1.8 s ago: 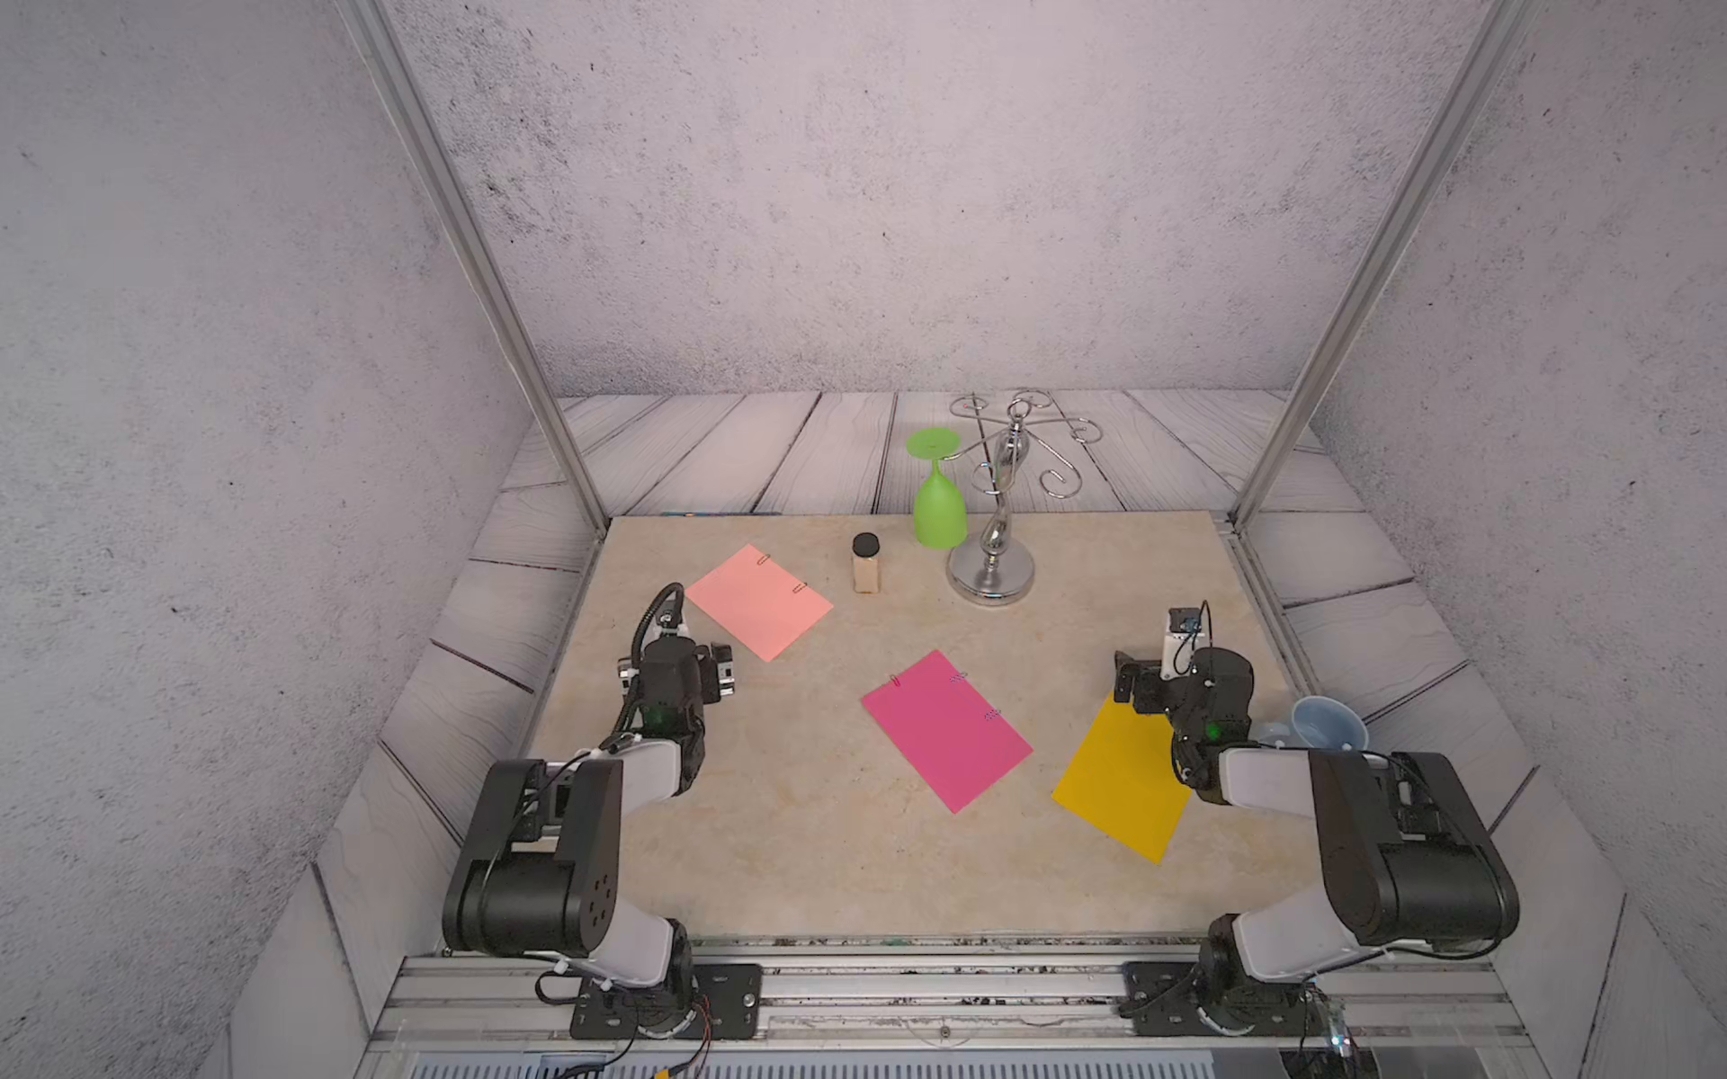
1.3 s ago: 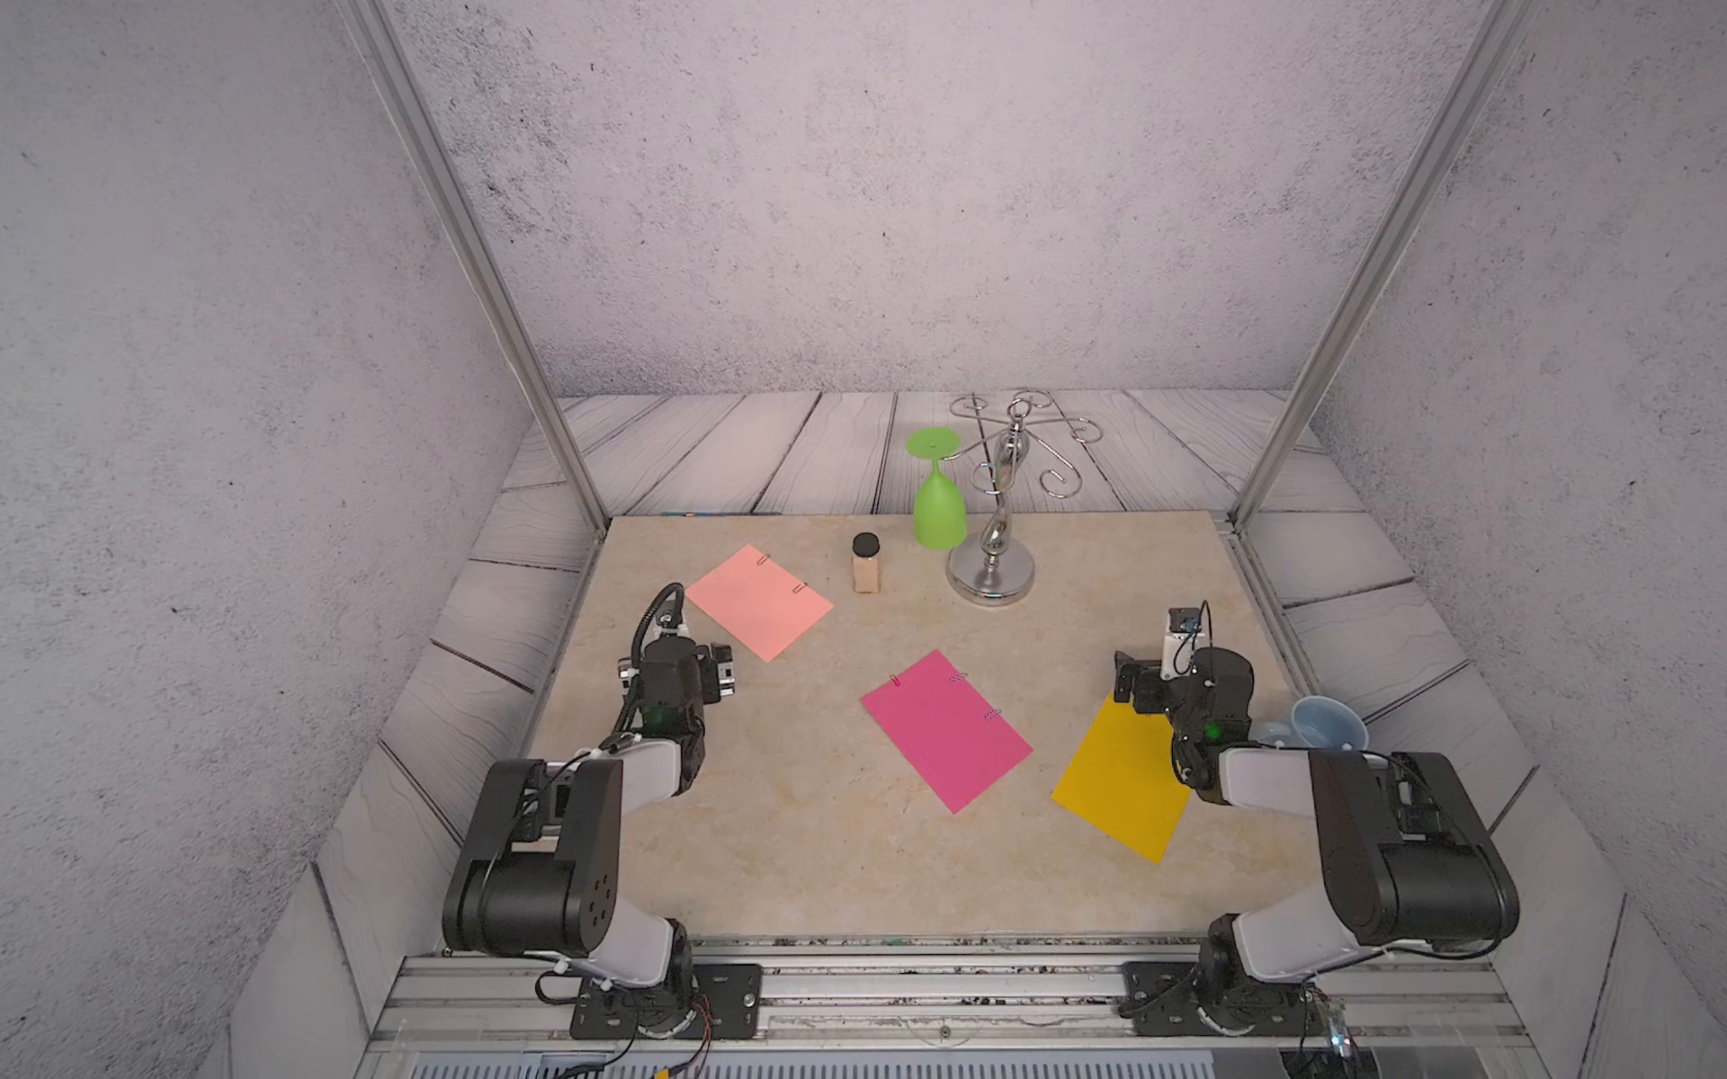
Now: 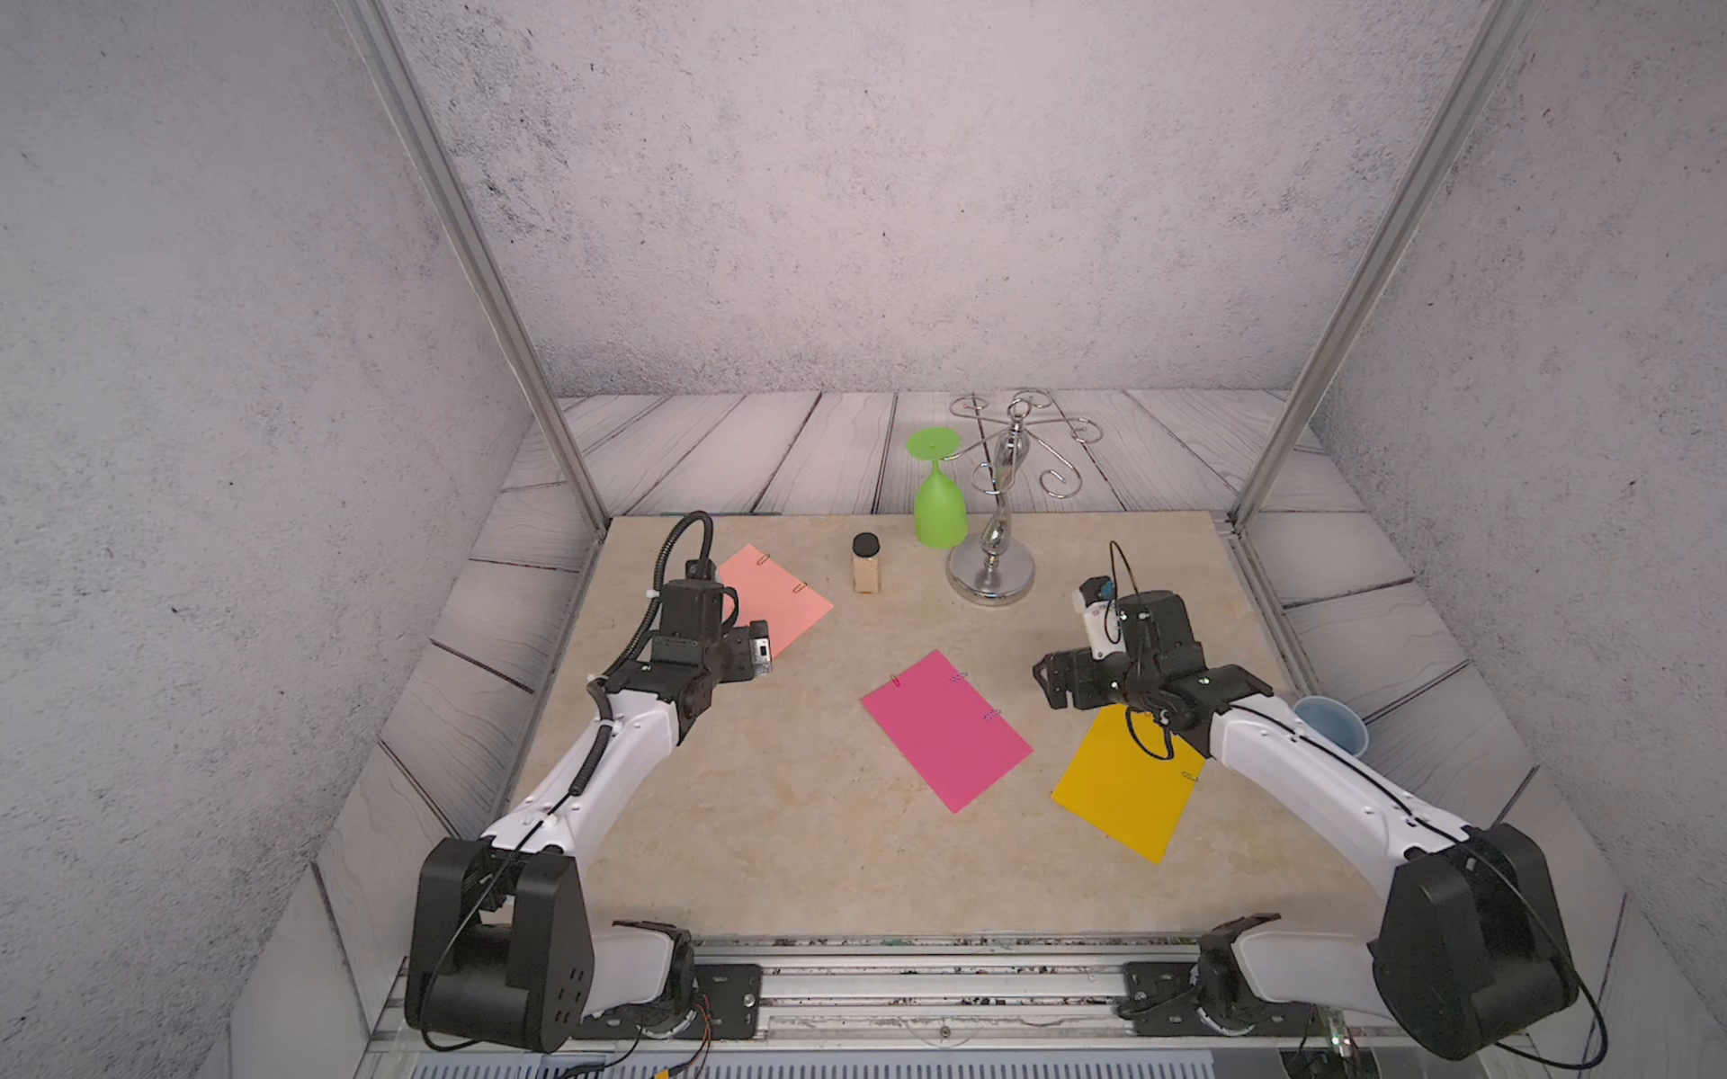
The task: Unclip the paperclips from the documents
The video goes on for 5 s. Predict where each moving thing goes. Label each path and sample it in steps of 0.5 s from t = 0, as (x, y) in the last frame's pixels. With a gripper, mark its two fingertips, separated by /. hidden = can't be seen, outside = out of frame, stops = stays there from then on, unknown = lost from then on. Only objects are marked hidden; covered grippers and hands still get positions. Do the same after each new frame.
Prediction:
robot's left gripper: (693, 644)/(758, 638) (752, 687)/(808, 678) (791, 699)/(841, 689) (803, 692)/(852, 682) (805, 692)/(854, 682) (826, 700)/(871, 691) (849, 700)/(881, 695) (854, 706)/(882, 701) (861, 699)/(887, 694) (867, 694)/(889, 688) (871, 689)/(892, 684)
robot's right gripper: (1040, 668)/(1099, 659) (1008, 727)/(1043, 720) (996, 725)/(1027, 720) (991, 733)/(1020, 729) (981, 742)/(1009, 739) (954, 774)/(981, 769) (957, 719)/(986, 715) (961, 713)/(980, 713) (958, 718)/(974, 717) stops

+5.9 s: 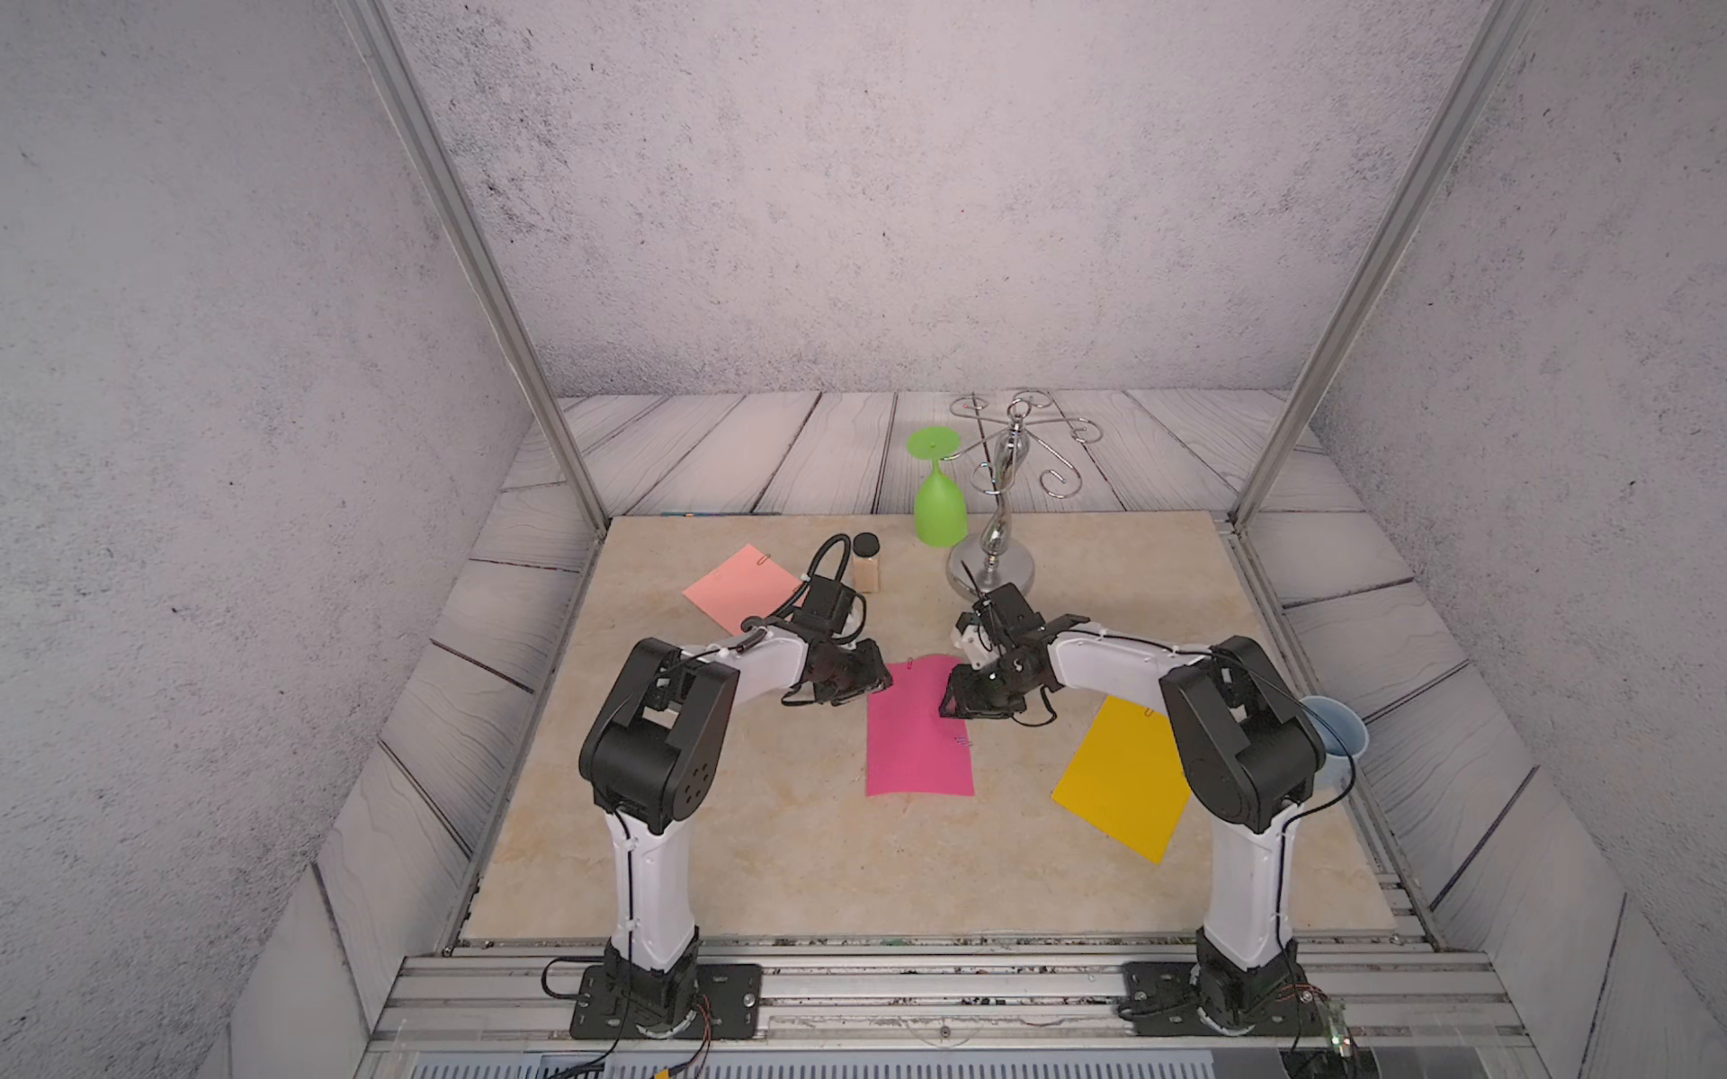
magenta paper document: (920, 723) (916, 723) (912, 723) (911, 715) (915, 711) (922, 711) (930, 717) (938, 723) (947, 715) (956, 697) (961, 684)
small paperclip: (907, 664) (904, 661) (901, 658) (903, 651) (909, 646) (917, 646) (922, 652) (926, 655) (935, 642) (946, 620) (953, 603)
robot's left gripper: (867, 690)/(890, 682) (854, 693)/(878, 685) (863, 684)/(886, 674) (870, 683)/(892, 672) (876, 684)/(896, 672) (887, 689)/(908, 678) (897, 696)/(918, 684) (899, 690)/(920, 679) (881, 659)/(902, 648) (894, 649)/(914, 640) (912, 633)/(927, 625)
robot's right gripper: (940, 714)/(961, 714) (939, 714)/(961, 715) (934, 715)/(956, 716) (917, 709)/(949, 713) (903, 701)/(943, 705) (902, 702)/(943, 706) (911, 708)/(946, 711) (926, 716)/(945, 717) (941, 691)/(951, 693) (959, 683)/(965, 687) (950, 670)/(954, 674)

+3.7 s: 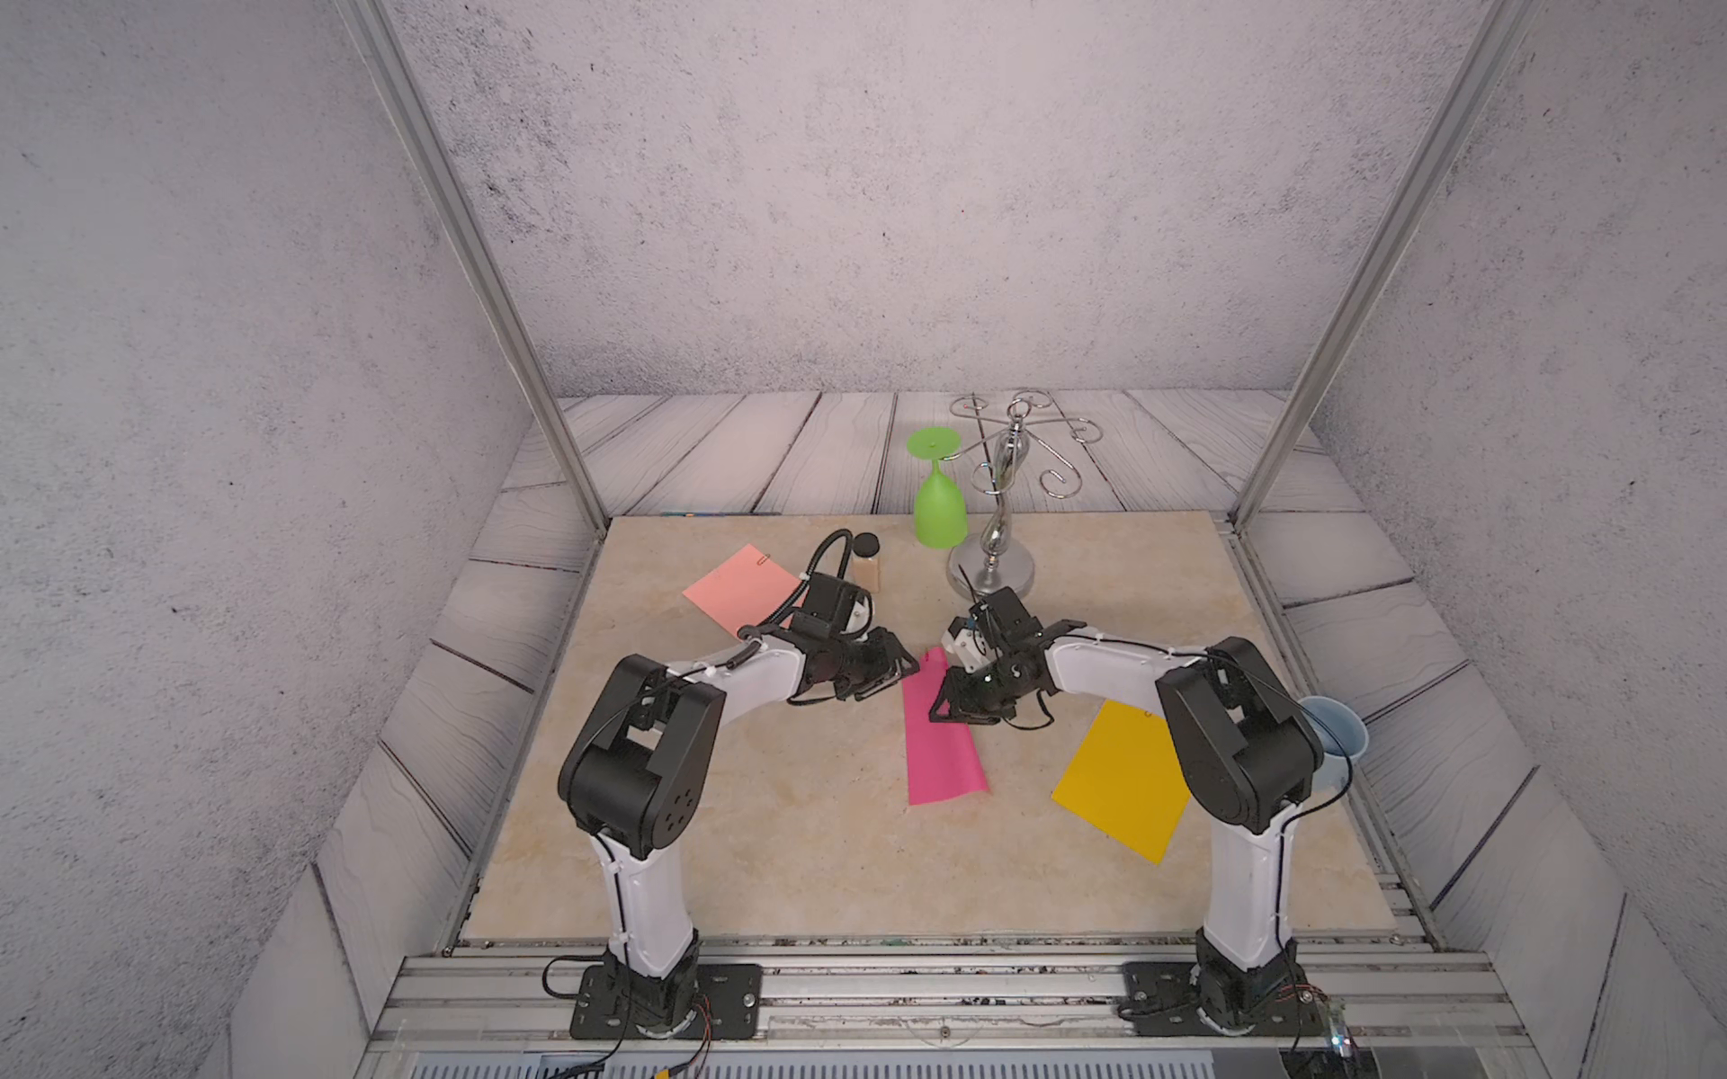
magenta paper document: (942, 726) (951, 708) (960, 690) (958, 687) (948, 693) (935, 699) (920, 703) (905, 708) (889, 715) (875, 724) (883, 732)
small paperclip: (928, 655) (939, 633) (951, 611) (949, 605) (938, 610) (931, 617) (926, 624) (922, 631) (917, 646) (913, 665) (921, 675)
robot's left gripper: (897, 678)/(917, 666) (878, 661)/(900, 649) (903, 643)/(921, 634) (916, 629)/(930, 622) (924, 629)/(932, 625) (930, 629)/(935, 627) (930, 632)/(930, 632) (914, 646)/(914, 646) (898, 656)/(898, 657) (899, 680)/(899, 680) (911, 690)/(911, 691)
robot's right gripper: (931, 715)/(946, 717) (950, 684)/(958, 688) (955, 671)/(960, 675) (941, 675)/(945, 679) (937, 674)/(941, 678) (930, 686)/(934, 689) (931, 691)/(945, 696) (949, 679)/(986, 671) (964, 670)/(992, 643) (943, 671)/(952, 631) (924, 680)/(927, 661)

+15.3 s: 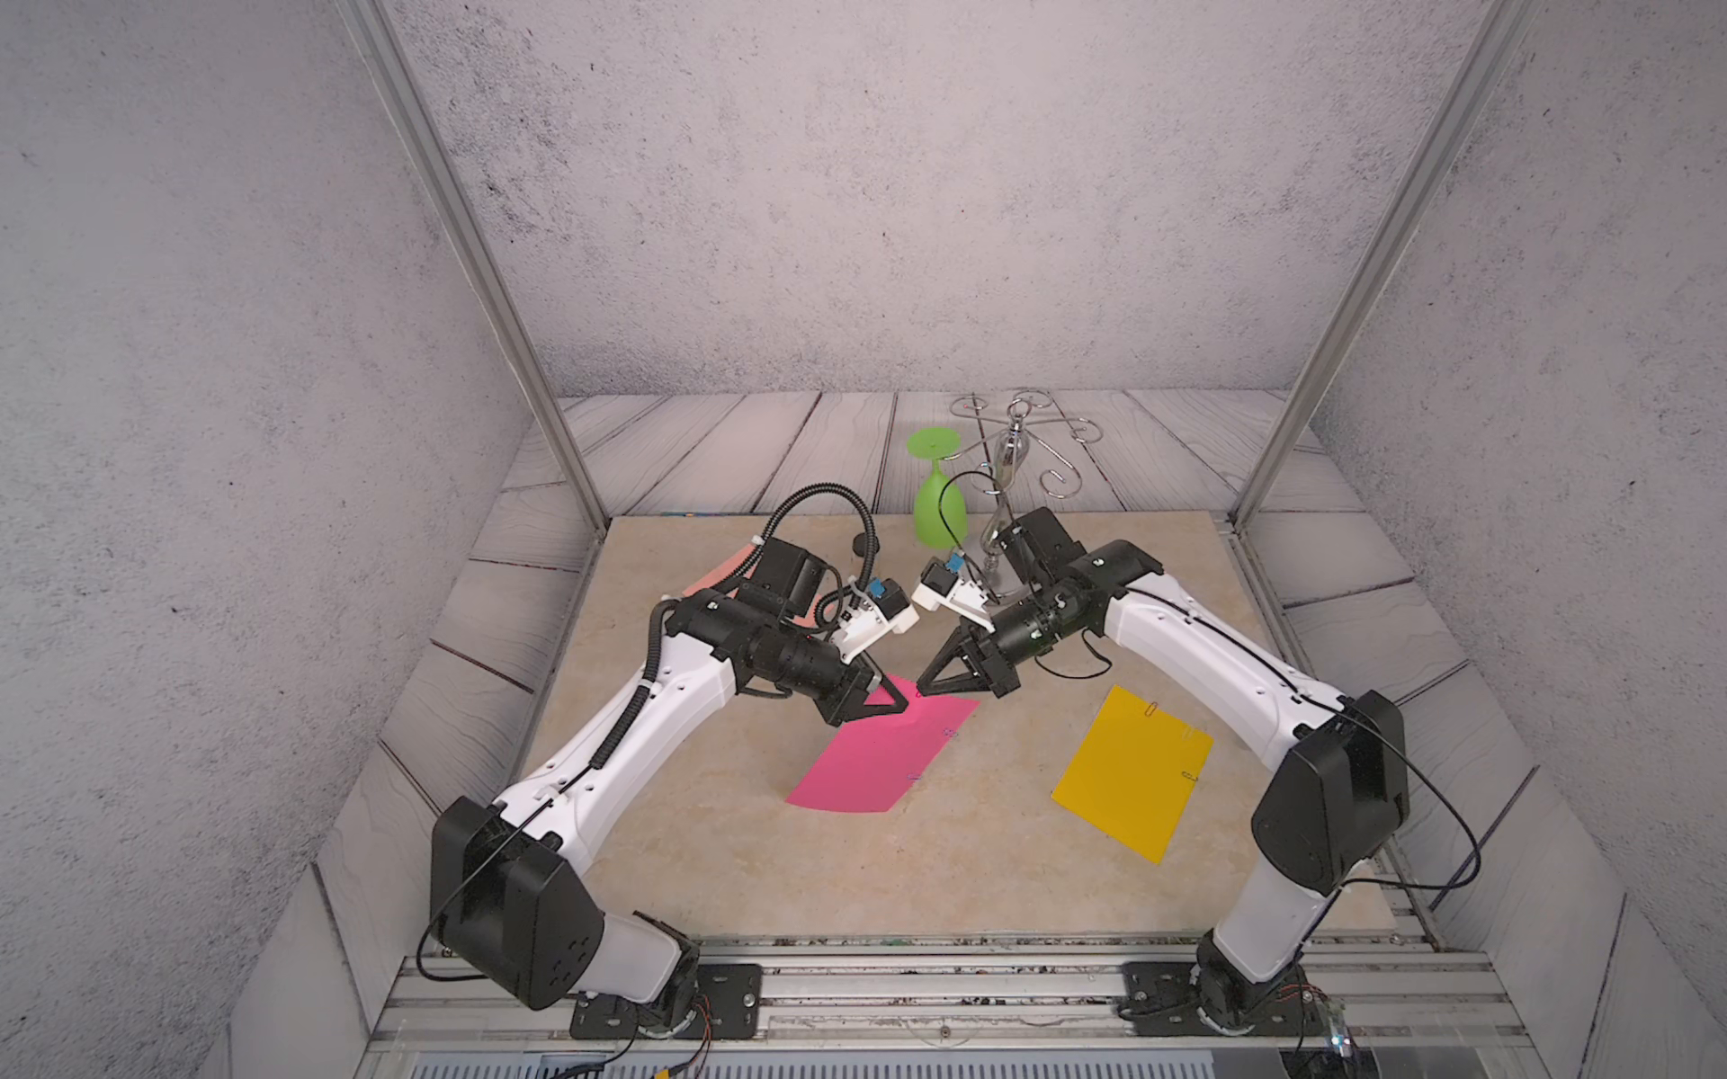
magenta paper document: (882, 745) (874, 755) (868, 751) (864, 725) (865, 717) (869, 715) (885, 709) (907, 699) (920, 695) (932, 696) (938, 695)
small paperclip: (917, 688) (931, 669) (982, 647) (1090, 620) (1127, 637) (1131, 649) hidden hidden hidden hidden hidden
robot's left gripper: (904, 707)/(904, 708) (899, 718)/(899, 719) (890, 708)/(890, 709) (887, 677)/(888, 677) (888, 666)/(889, 667) (889, 666)/(890, 667) (900, 657)/(901, 657) (917, 649)/(918, 650) (935, 643)/(936, 644) stops
robot's right gripper: (921, 688)/(921, 687) (927, 682)/(927, 681) (980, 637)/(980, 637) (1099, 615)/(1099, 615) (1129, 639)/(1130, 639) (1129, 645)/(1150, 654) (1064, 640)/(1102, 650) (1005, 653)/(1024, 642) (984, 653)/(985, 631) (979, 648)/(978, 644) (979, 640)/(979, 640)

